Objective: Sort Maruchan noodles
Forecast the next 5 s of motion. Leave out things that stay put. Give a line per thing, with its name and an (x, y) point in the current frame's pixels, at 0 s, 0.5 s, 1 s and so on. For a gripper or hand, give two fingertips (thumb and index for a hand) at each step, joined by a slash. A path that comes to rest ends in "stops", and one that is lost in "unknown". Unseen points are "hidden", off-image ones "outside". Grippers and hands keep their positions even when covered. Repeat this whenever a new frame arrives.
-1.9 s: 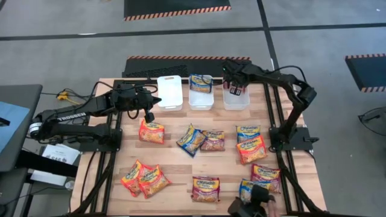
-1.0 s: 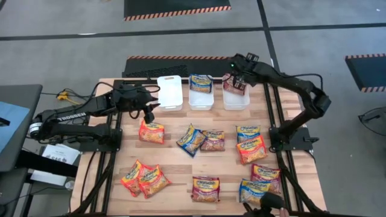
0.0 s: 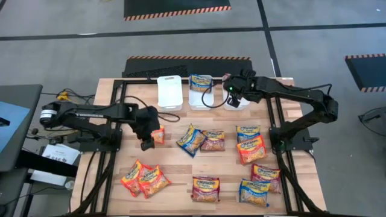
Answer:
orange noodle packet: (154, 181) (154, 181) (154, 182) (154, 189) (157, 187) (161, 182) (165, 175) (170, 167) (172, 167) (175, 166) (177, 166)
robot's left gripper: (154, 144)/(155, 149) (154, 160)/(156, 166) (155, 170)/(157, 175) (156, 176)/(157, 181) (159, 179)/(159, 179) (167, 168)/(167, 168) (171, 158)/(171, 158) (174, 158)/(174, 158) (175, 159)/(175, 159) (179, 159)/(179, 159) (181, 159)/(181, 159)
robot's right gripper: (233, 88)/(237, 81) (234, 93)/(238, 86) (231, 99)/(235, 92) (231, 100)/(235, 92) (230, 101)/(234, 94) (226, 118)/(228, 111) (218, 134)/(218, 126) (213, 151)/(214, 143) (203, 158)/(203, 150) (191, 159)/(193, 151) (187, 158)/(189, 151)

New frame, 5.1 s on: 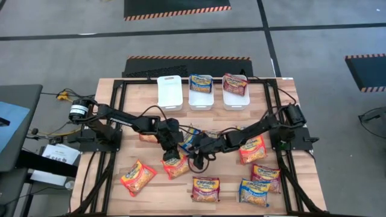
orange noodle packet: (177, 166) (179, 165) (181, 163) (183, 158) (184, 153) (184, 152) (183, 147) (181, 139) (184, 135) (191, 124) (200, 111)
robot's left gripper: (181, 159)/(181, 159) (182, 158)/(182, 158) (186, 155)/(186, 155) (190, 152)/(190, 152) (192, 149)/(192, 149) (191, 148)/(190, 149) (189, 123)/(188, 125) (188, 102)/(187, 105) (186, 83)/(186, 86) (185, 83)/(185, 87) (185, 93)/(182, 98)
robot's right gripper: (187, 157)/(189, 150) (185, 156)/(187, 148) (185, 158)/(187, 150) (187, 157)/(189, 150) (188, 152)/(188, 151) (188, 152)/(189, 152) (187, 150)/(187, 149) (186, 140)/(186, 139) (190, 133)/(190, 132) (197, 125)/(197, 124) (206, 112)/(207, 111)

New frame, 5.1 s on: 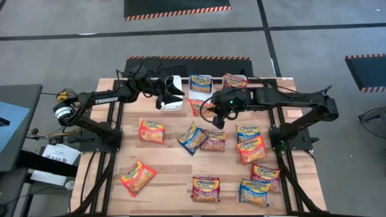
orange noodle packet: (202, 108) (201, 100) (198, 102) (195, 104) (193, 106) (193, 106) (190, 97) (183, 84) (179, 82) (175, 81) (174, 81)
robot's left gripper: (185, 94)/(183, 99) (188, 96)/(186, 102) (188, 96)/(187, 102) (190, 101)/(188, 107) (190, 101)/(188, 106) (189, 104)/(189, 104) (187, 96)/(187, 96) (172, 73)/(172, 73) (167, 74)/(167, 74) (171, 77)/(171, 77) (171, 78)/(171, 78)
robot's right gripper: (207, 110)/(208, 109) (205, 103)/(205, 102) (204, 105)/(204, 104) (199, 109)/(199, 108) (197, 108)/(197, 107) (196, 108)/(197, 106) (201, 103)/(205, 96) (211, 93)/(215, 85) (213, 89)/(217, 81) stops

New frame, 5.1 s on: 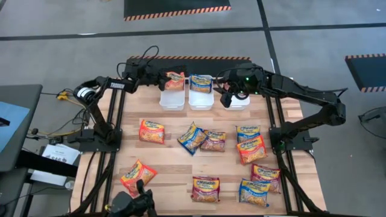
robot's left gripper: (172, 78)/(172, 78) (170, 80)/(172, 82) (171, 78)/(173, 80) (170, 70)/(172, 72) (173, 59)/(172, 60) (182, 89)/(178, 90) (180, 111)/(174, 112) (164, 134)/(158, 138) (157, 150)/(152, 154) (160, 152)/(156, 157) (159, 153)/(155, 157)
robot's right gripper: (213, 89)/(217, 81) (213, 89)/(217, 81) (212, 90)/(216, 82) (212, 90)/(216, 82) (213, 94)/(217, 86) (217, 121)/(220, 113) (218, 149)/(220, 141) (215, 173)/(215, 166) (208, 182)/(208, 173) stops

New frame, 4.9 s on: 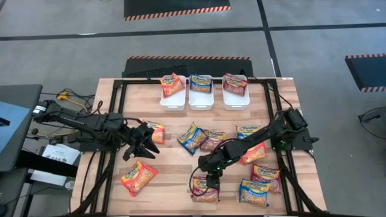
maroon noodle packet: (206, 189) (208, 190) (207, 189) (208, 184) (209, 168) (211, 140) (219, 110) (231, 91) (237, 84) (239, 86) (241, 87)
robot's left gripper: (159, 152)/(155, 157) (159, 153)/(156, 157) (159, 153)/(156, 158) (159, 153)/(156, 158) (160, 152)/(156, 157) (160, 151)/(156, 157) (161, 148)/(158, 153) (165, 131)/(163, 137) (166, 122)/(165, 127) stops
robot's right gripper: (208, 183)/(209, 173) (209, 186)/(211, 176) (209, 183)/(209, 181) (208, 178)/(208, 178) (208, 163)/(208, 163) (214, 134)/(214, 134) (223, 97)/(223, 97) (235, 76)/(235, 76) (239, 81)/(239, 81) (238, 81)/(238, 81) (242, 82)/(242, 82)

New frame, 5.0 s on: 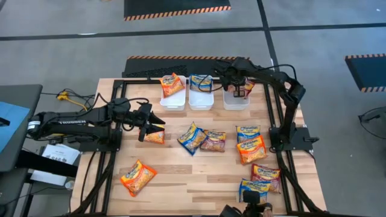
maroon noodle packet: (241, 87) (238, 91) (236, 94) stops
hand on the right: (259, 214)/(268, 207) (255, 214)/(264, 207) (252, 213)/(261, 206) (252, 211)/(262, 205) (254, 213)/(264, 208) outside outside outside outside outside outside
robot's left gripper: (165, 123)/(165, 128) (165, 123)/(165, 128) (165, 122)/(165, 127) (164, 124)/(164, 129) (165, 117)/(165, 122) (162, 121)/(162, 127) (153, 128)/(153, 134) (141, 141)/(143, 145) (133, 153)/(136, 157) (132, 159)/(135, 163) (134, 159)/(136, 164)
robot's right gripper: (242, 82)/(242, 82) (235, 86)/(235, 84) (235, 87)/(236, 79) (235, 80)/(235, 73) (235, 86)/(237, 78) (231, 99)/(234, 91) (225, 116)/(228, 108) (224, 129)/(227, 120) (220, 136)/(223, 127) (218, 137)/(221, 128) (217, 138)/(220, 129)

